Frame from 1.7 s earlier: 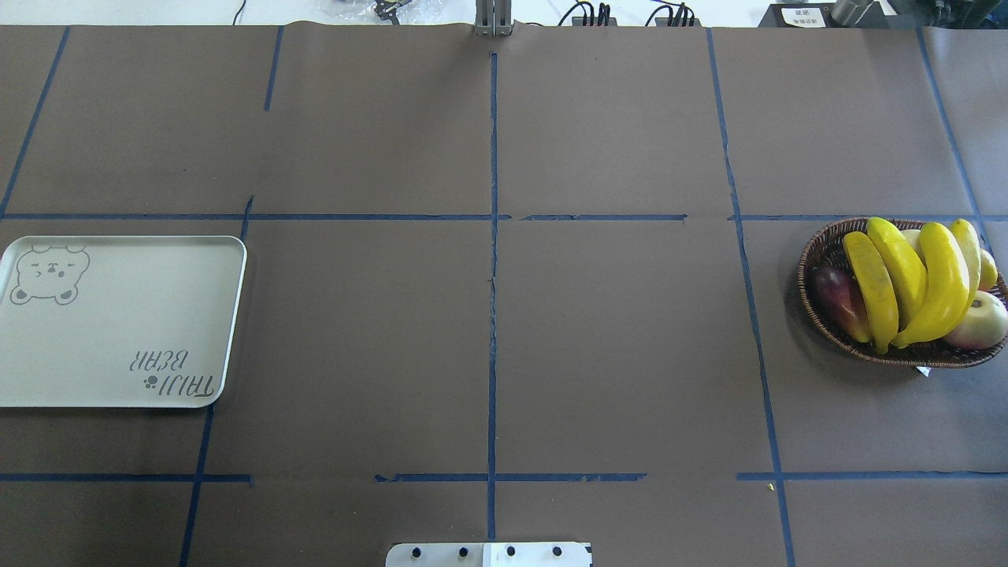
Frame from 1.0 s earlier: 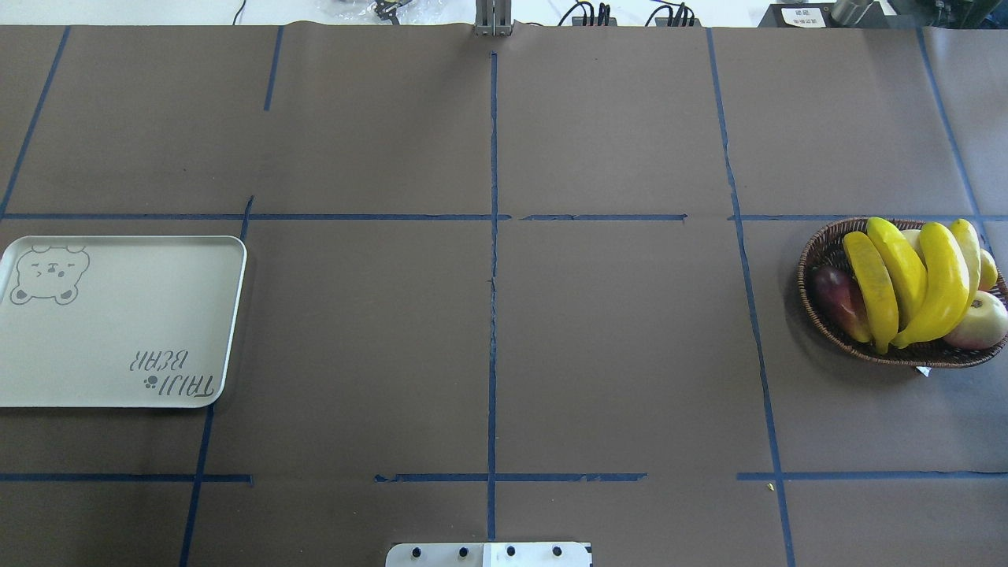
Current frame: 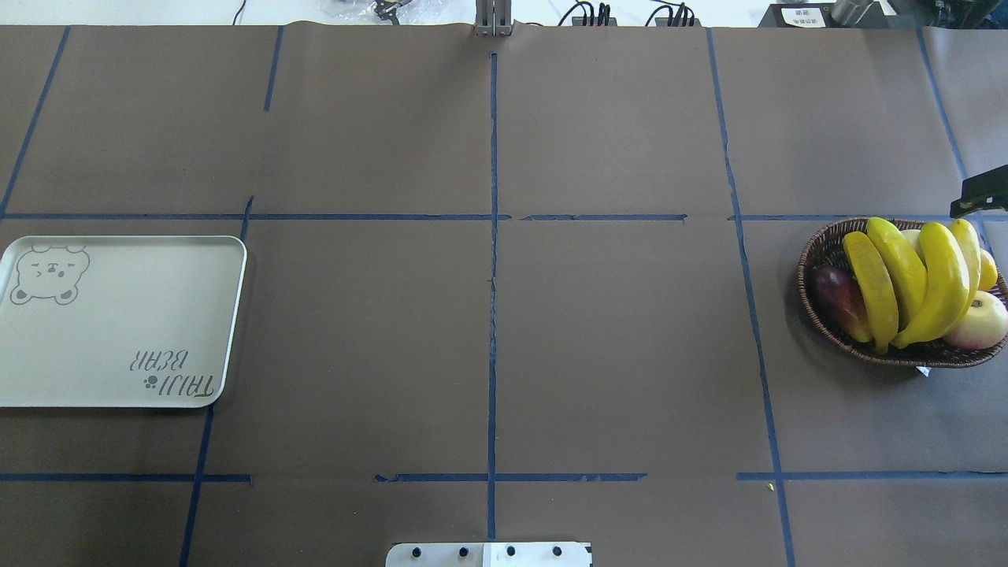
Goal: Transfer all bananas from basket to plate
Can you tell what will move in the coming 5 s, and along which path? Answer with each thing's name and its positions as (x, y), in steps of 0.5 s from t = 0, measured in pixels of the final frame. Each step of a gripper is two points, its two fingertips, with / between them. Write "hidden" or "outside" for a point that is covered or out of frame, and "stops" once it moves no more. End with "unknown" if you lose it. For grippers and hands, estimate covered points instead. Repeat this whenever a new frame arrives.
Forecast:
yellow banana: (940, 285) (940, 285) (940, 285) (937, 270) (931, 240) (925, 209) (857, 181) (656, 187) (539, 199) (465, 209) (436, 210)
robot's left gripper: outside outside outside outside outside outside outside outside/(13, 138) (153, 157)/(206, 158) (263, 163)/(317, 146) (350, 181)/(404, 152)
robot's right gripper: (950, 216)/outside (931, 257)/(998, 273) (922, 288)/(986, 300) (928, 296)/(960, 301) (931, 285)/(963, 290) (914, 227)/(945, 232) (781, 187)/(809, 189) (613, 200)/(642, 202) (507, 224)/(537, 226) (445, 229)/(476, 233) (416, 228)/(448, 233)

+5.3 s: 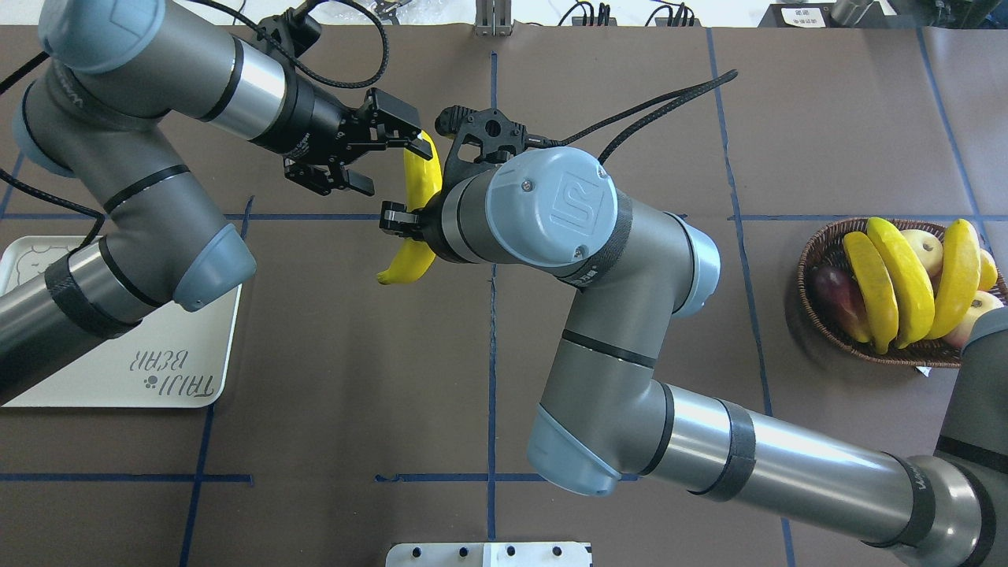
yellow banana: (417, 211) (414, 215) (410, 220) (398, 220) (347, 210) (247, 230) (132, 263) (38, 318) stops
robot's left gripper: (385, 191)/(438, 158) (395, 198)/(446, 165) (410, 195)/(439, 176) (414, 192)/(436, 178) (372, 180)/(393, 166) (230, 188)/(249, 174) (92, 251)/(114, 241) (38, 291)/(62, 284) (18, 290)/(63, 279) (12, 247)/(66, 231) (36, 215)/(87, 200)
robot's right gripper: (402, 230)/(434, 236) (395, 231)/(427, 238) (395, 232)/(428, 239) (382, 227)/(447, 241) (407, 211)/(476, 227) (510, 190)/(576, 199) (639, 155)/(704, 157) (712, 140)/(777, 137) (725, 135)/(790, 133) (781, 151)/(845, 144) (886, 212)/(952, 199)

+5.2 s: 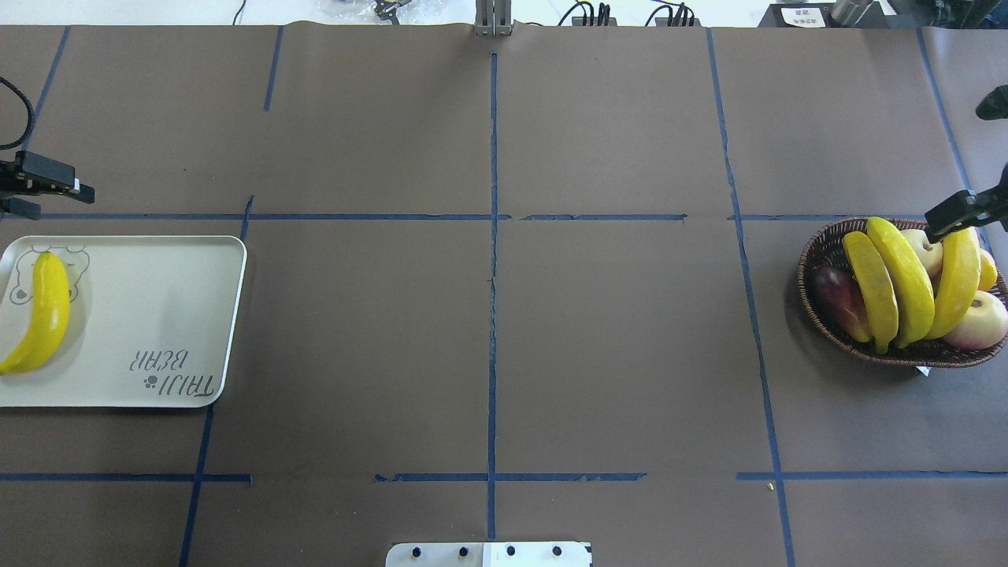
yellow banana: (958, 279) (958, 279) (958, 279) (959, 279) (960, 280) (965, 279) (972, 276) hidden (991, 192) (914, 166) (720, 163)
yellow banana: (907, 280) (907, 280) (907, 280) (908, 281) (910, 283) (914, 286) (921, 290) (928, 294) stops
yellow banana: (874, 290) (874, 290) (874, 290) (875, 291) (877, 292) (883, 297) (892, 305) (899, 310) (899, 310) (899, 310) hidden
brown wicker basket: (904, 293) (904, 293) (904, 293) (905, 294) (905, 295) (909, 299) (916, 304) (923, 309) stops
robot's left gripper: (38, 212)/(89, 198) (43, 208)/(94, 194) (45, 208)/(96, 193) (46, 208)/(97, 194) (47, 208)/(97, 194) (47, 208)/(97, 195) (48, 208)/(98, 194) (49, 208)/(99, 194) (58, 198)/(108, 184) (144, 172)/(192, 149) (270, 169)/(317, 132)
robot's right gripper: (926, 234)/(994, 222) (982, 259)/outside (965, 265)/outside (947, 279)/outside (944, 289)/outside (950, 294)/(989, 297) (956, 287)/(987, 289) outside (987, 209)/outside (824, 159)/(852, 159) (652, 166)/(679, 170)

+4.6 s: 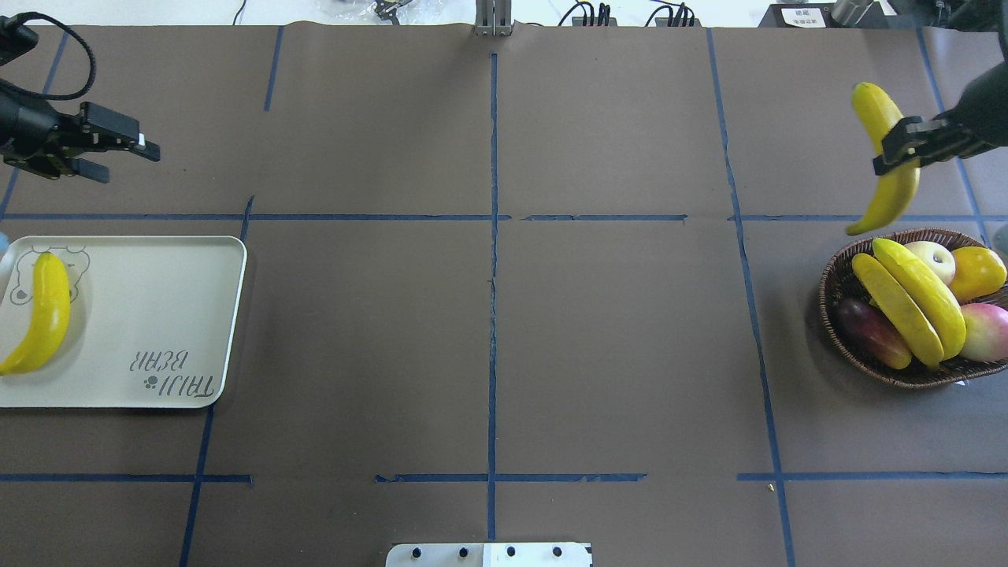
yellow banana: (893, 159) (666, 165) (515, 199) (476, 215) (467, 220) (463, 224) (461, 225) (429, 225) (315, 226) (200, 227) (141, 254)
robot's left gripper: (178, 171)/(225, 145) (293, 169)/(341, 129) (393, 176)/(440, 126) (425, 194)/(473, 144) (439, 205)/(486, 158) (447, 207)/(486, 168) (458, 201)/(480, 180) (444, 190)/(461, 173) (356, 172)/(372, 154) (203, 176)/(218, 161) (102, 247)/(121, 236)
robot's right gripper: (778, 156)/(805, 157) (622, 174)/(648, 179) (507, 209)/(534, 215) (464, 227)/(491, 231) (450, 233)/(478, 238) (449, 234)/(477, 239) (448, 234)/(477, 239) (437, 215)/(501, 229) (493, 177)/(557, 195) (590, 167)/(656, 173) (675, 152)/(741, 149)

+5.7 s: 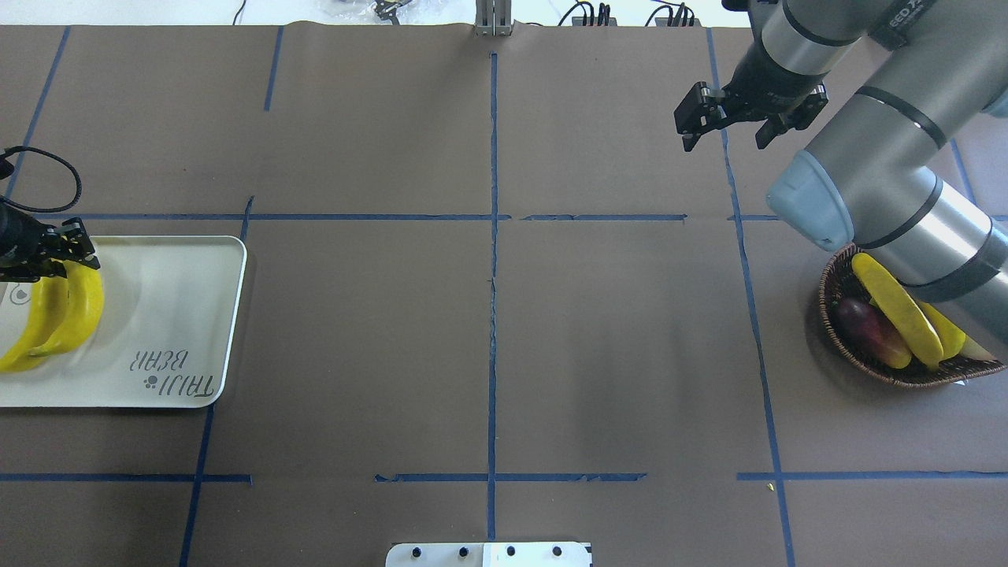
robot's left gripper: (73, 273)/(93, 263) (50, 277)/(103, 256) (61, 258)/(116, 235) (93, 238)/(148, 217) (108, 231)/(161, 211) stops
robot's right gripper: (687, 146)/(754, 143) (688, 145)/(755, 143) (703, 143)/(770, 140) (790, 165)/(855, 152) (898, 239)/(964, 218) (928, 269)/(991, 246) (917, 284)/(977, 262) (912, 298)/(969, 276) (907, 300)/(959, 277) (897, 295)/(947, 274) (906, 299)/(955, 277)

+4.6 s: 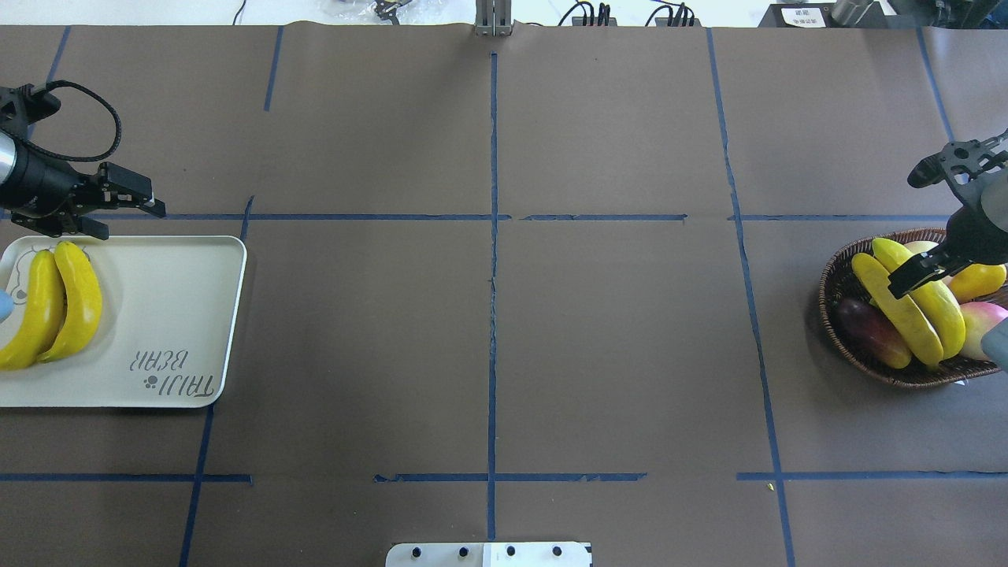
yellow banana: (928, 294) (928, 294) (928, 294) (928, 294) (928, 294) (928, 294) (929, 294) (930, 293) (942, 276) (963, 235) (880, 184)
robot's left gripper: (108, 232)/(161, 212) (108, 232)/(161, 212) (108, 231)/(162, 211) (109, 231)/(163, 211) (109, 231)/(162, 212) (109, 231)/(163, 211) (109, 231)/(163, 211) (111, 233)/(164, 213) (112, 233)/(165, 214) (117, 229)/(171, 210) (173, 211)/(225, 191)
robot's right gripper: (895, 292)/(944, 271) (912, 303)/(959, 280) (924, 307)/(969, 283) (930, 304)/(976, 281) (922, 307)/(967, 284) (921, 311)/(962, 290) (921, 315)/(957, 296) (925, 312)/(946, 301) (947, 294)/(970, 283) (955, 255)/(980, 243) (848, 192)/(873, 185)

